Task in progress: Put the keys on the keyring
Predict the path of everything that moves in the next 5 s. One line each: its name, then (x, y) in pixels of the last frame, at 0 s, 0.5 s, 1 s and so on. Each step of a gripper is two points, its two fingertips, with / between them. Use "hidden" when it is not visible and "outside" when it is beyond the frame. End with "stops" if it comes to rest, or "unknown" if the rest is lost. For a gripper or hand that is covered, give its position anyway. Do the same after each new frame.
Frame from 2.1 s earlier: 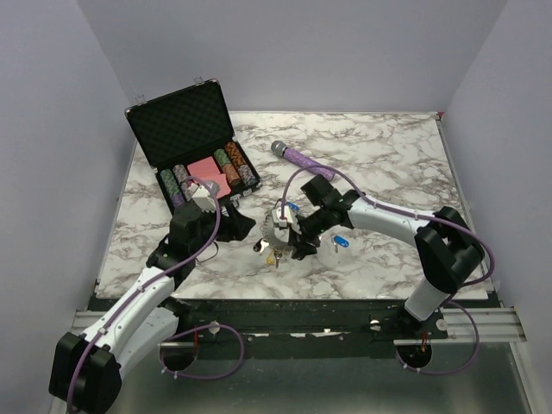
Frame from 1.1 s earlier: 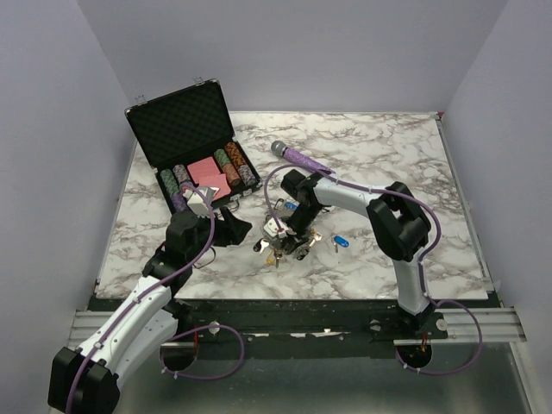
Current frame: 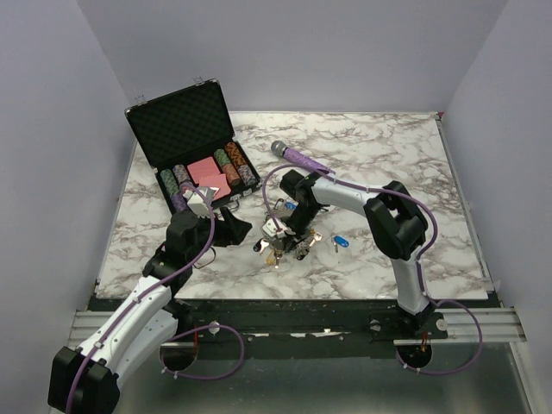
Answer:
large metal keyring with keys: (285, 232) (285, 233) (284, 232) (279, 233) (272, 238) (279, 244) (287, 249) (288, 252) stops
robot's left gripper: (234, 223)/(251, 223) (234, 223)/(251, 223) (241, 220)/(255, 224) (256, 227)/(267, 232) (256, 219)/(267, 225) (254, 221)/(263, 229) (274, 237)/(276, 240) (284, 246)/(285, 247) (271, 241)/(272, 242) (280, 241)/(281, 243) (282, 242)/(285, 246)
robot's right gripper: (286, 252)/(285, 251) (283, 248)/(283, 248) (274, 237)/(274, 237) (269, 224)/(269, 224) (267, 218)/(267, 218) (278, 230)/(278, 230) (285, 236)/(285, 236) (286, 238)/(286, 238) stops

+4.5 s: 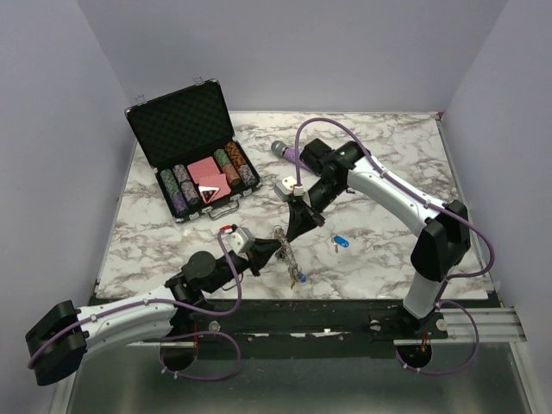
robot's left gripper: (280, 241)/(281, 243) (282, 242)/(285, 246) (282, 247)/(283, 249) (280, 253)/(281, 254) (283, 256)/(283, 256) (285, 241)/(285, 242) (283, 239)/(284, 241) (283, 242)/(286, 245) (284, 246)/(287, 250) stops

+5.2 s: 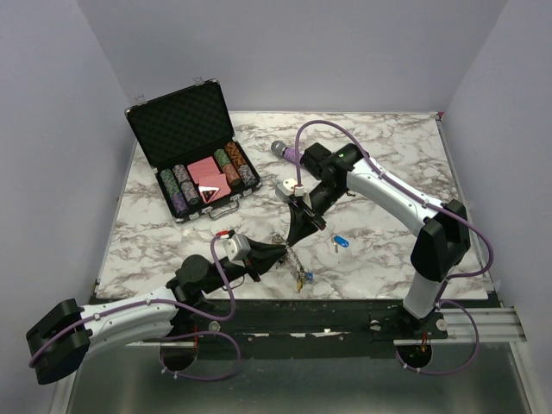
robot's left gripper: (287, 248)/(288, 249) (288, 246)/(290, 249) (290, 246)/(290, 246) (288, 244)/(288, 244) (285, 246)/(285, 246) (284, 245)/(284, 245) (283, 244)/(283, 244) (281, 238)/(284, 242) (284, 241)/(286, 245) (287, 244)/(287, 244) (278, 246)/(278, 246)
robot's right gripper: (288, 245)/(288, 245) (288, 245)/(288, 245) (288, 245)/(288, 245) (288, 246)/(288, 245) (289, 248)/(287, 245) (286, 246)/(286, 246) (286, 245)/(286, 245) (287, 246)/(287, 246) (287, 247)/(287, 247) (288, 247)/(288, 246) (300, 246)/(293, 237)

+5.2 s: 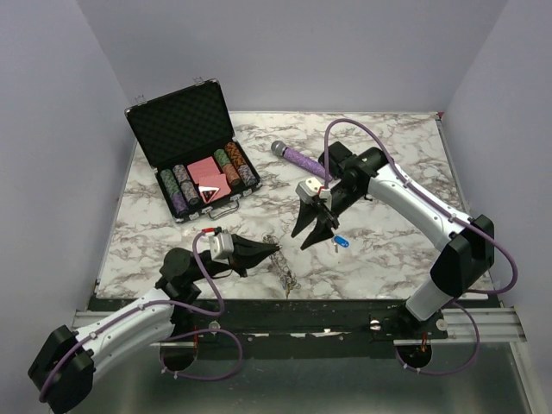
large metal keyring with keys: (281, 264) (279, 261) (274, 253) (267, 241) (272, 245) (277, 246) (280, 247) (282, 251) (283, 247) (279, 247) (280, 243)
robot's left gripper: (279, 246)/(279, 246) (281, 243)/(281, 243) (276, 231)/(276, 231) (268, 219)/(268, 219) (266, 219)/(266, 219) (274, 224)/(274, 224) (279, 239)/(279, 239) (283, 234)/(283, 234) (282, 228)/(282, 228) (281, 226)/(281, 226) (279, 223)/(279, 223)
robot's right gripper: (301, 248)/(292, 237) (300, 247)/(292, 236) (289, 242)/(283, 232) (280, 232)/(277, 224) (275, 220)/(275, 216) (279, 216)/(279, 209) (302, 241)/(293, 226) (296, 237)/(288, 225) (287, 235)/(283, 227) (282, 230)/(281, 227) (278, 224)/(278, 224)

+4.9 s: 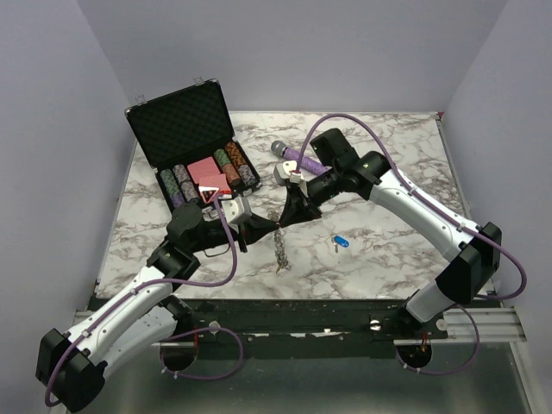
large metal keyring with keys: (279, 242) (280, 245) (279, 249) (278, 250) (276, 247) (276, 247) (276, 247) (273, 253) (279, 263) (280, 255) (282, 250)
robot's left gripper: (279, 224)/(279, 224) (278, 223)/(278, 223) (277, 230)/(277, 230) (274, 226)/(278, 233) (272, 226)/(276, 234) (273, 227)/(276, 232) (274, 229)/(274, 229) (272, 235)/(272, 235) (274, 245)/(274, 245) (279, 234)/(279, 234) (279, 229)/(279, 229)
robot's right gripper: (279, 226)/(279, 225) (277, 224)/(277, 224) (277, 230)/(277, 230) (276, 232)/(276, 232) (276, 229)/(276, 229) (276, 229)/(276, 229) (276, 229)/(276, 229) (283, 229)/(278, 218) (297, 239)/(288, 224) (296, 241)/(288, 226) (286, 239)/(281, 225)

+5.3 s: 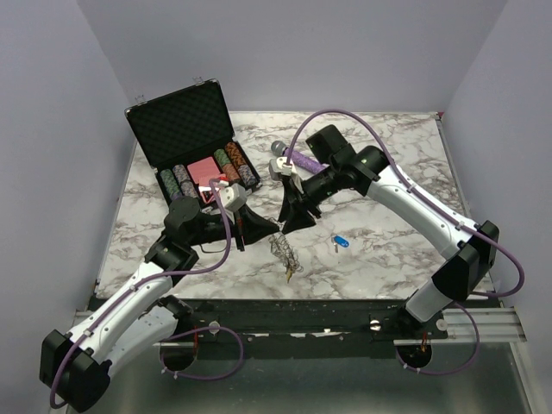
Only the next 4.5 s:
robot's left gripper: (279, 226)/(279, 226) (278, 226)/(278, 226) (278, 226)/(278, 226) (278, 227)/(278, 227) (278, 228)/(278, 228) (278, 230)/(278, 230) (275, 231)/(278, 239) (273, 231)/(277, 245) (278, 230)/(280, 238) (281, 234)/(282, 238)
robot's right gripper: (282, 232)/(279, 222) (280, 229)/(279, 225) (279, 230)/(278, 226) (278, 228)/(278, 228) (279, 231)/(278, 229) (279, 232)/(279, 232) (279, 238)/(279, 238) stops

